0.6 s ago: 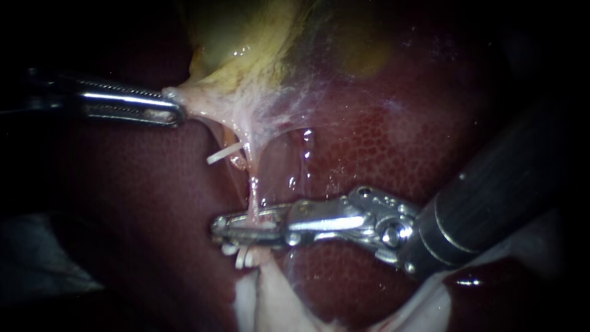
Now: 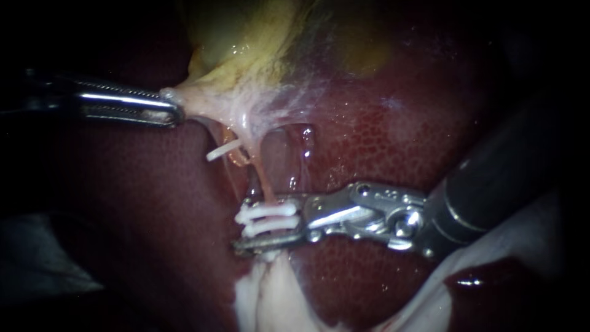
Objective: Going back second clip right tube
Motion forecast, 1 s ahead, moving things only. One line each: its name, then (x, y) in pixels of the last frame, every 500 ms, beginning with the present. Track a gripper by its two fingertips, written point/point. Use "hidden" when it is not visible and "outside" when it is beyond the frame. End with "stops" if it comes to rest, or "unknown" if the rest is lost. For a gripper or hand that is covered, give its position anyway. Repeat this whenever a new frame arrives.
right gripper: (247, 200)/(233, 247) (285, 179)/(277, 228) (338, 174)/(336, 233)

